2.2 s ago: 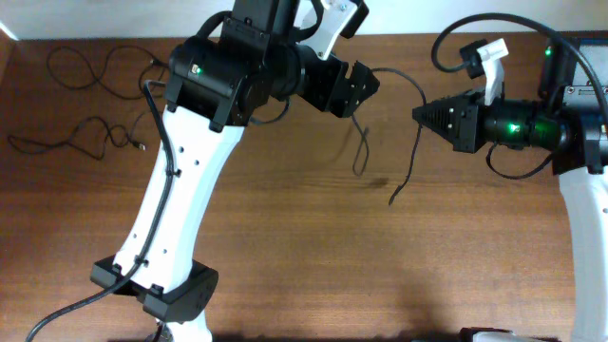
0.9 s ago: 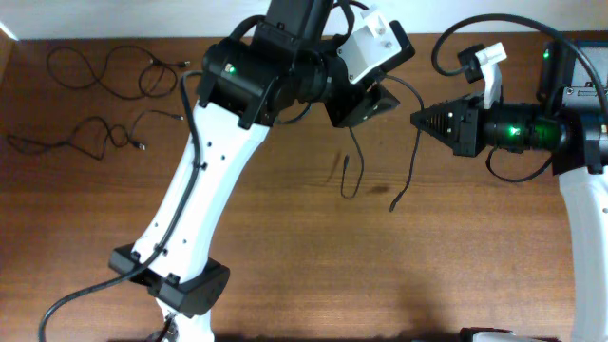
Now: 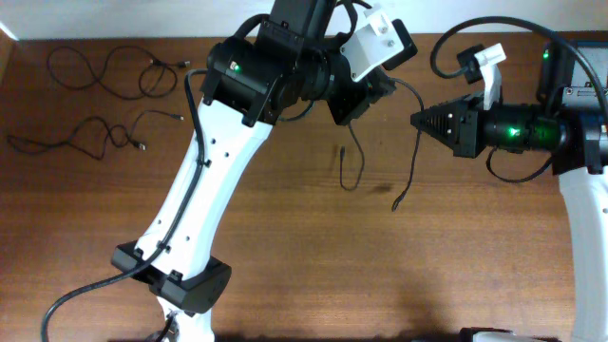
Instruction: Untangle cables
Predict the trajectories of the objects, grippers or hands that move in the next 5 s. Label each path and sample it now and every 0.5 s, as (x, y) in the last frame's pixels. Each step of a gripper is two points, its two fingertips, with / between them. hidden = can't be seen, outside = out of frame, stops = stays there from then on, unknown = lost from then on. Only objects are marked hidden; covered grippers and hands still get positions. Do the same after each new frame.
black cable: (381, 139) (368, 129) (310, 123) (259, 132) (256, 137) (220, 161) (188, 178) (152, 188) (115, 198) (86, 207) (87, 213)
robot's left gripper: (391, 89)/(391, 89) (383, 83)/(383, 83) (281, 59)/(281, 59) (222, 76)/(222, 76) (234, 84)/(234, 84) (189, 120)/(189, 120) (126, 143)/(126, 143) (62, 184)/(62, 184) (25, 177)/(25, 177) outside outside/(19, 208)
robot's right gripper: (413, 119)/(413, 119) (400, 128)/(426, 113) (412, 119)/(449, 120) (413, 118)/(451, 120) (413, 118)/(451, 120) (414, 117)/(452, 118) stops

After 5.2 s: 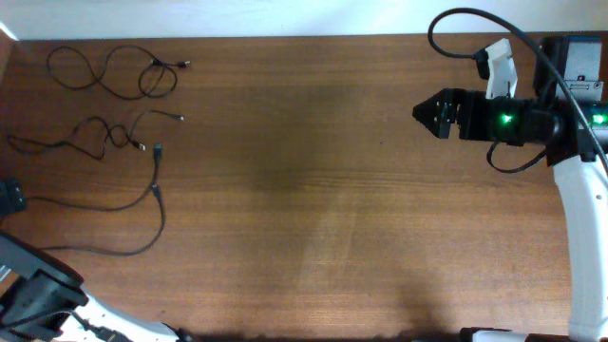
robot's left gripper: outside/(15, 195) (83, 129)/(121, 112) (206, 117)/(244, 116) (255, 121)/(292, 127) stops
robot's right gripper: (415, 112)/(454, 115) (413, 114)/(451, 119) (411, 114)/(448, 121) (414, 145)/(453, 158) (445, 214)/(497, 220) (453, 239)/(507, 243) (450, 222)/(504, 226) (438, 212)/(490, 203) (434, 208)/(487, 197) (437, 206)/(490, 199) (439, 209)/(490, 203)

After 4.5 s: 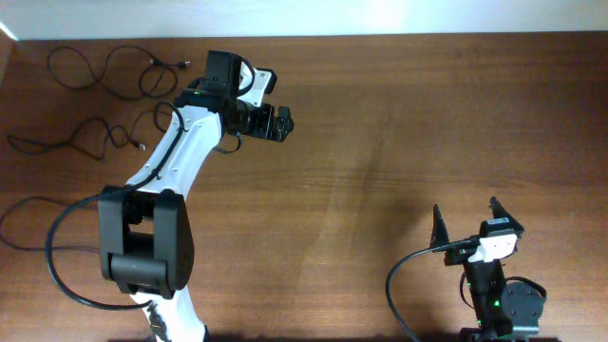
robot's left gripper: (255, 121)/(292, 127) (255, 121)/(292, 127) (255, 121)/(292, 127) (255, 121)/(292, 127) (255, 121)/(292, 127) (255, 121)/(292, 127) (254, 121)/(291, 127) (238, 154)/(278, 159) (217, 177)/(262, 191) (202, 203)/(251, 219) (202, 197)/(252, 213)

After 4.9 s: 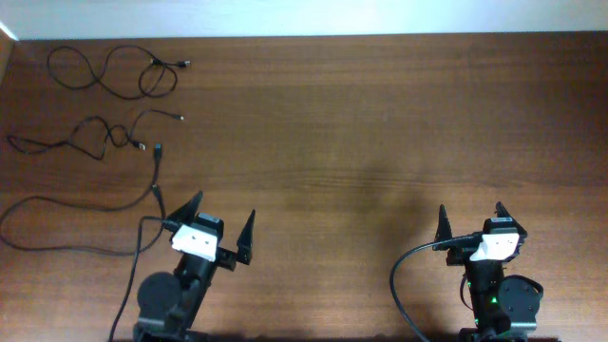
robot's left gripper: (201, 194)/(251, 210) (175, 197)/(229, 204) (167, 209)/(218, 209) stops

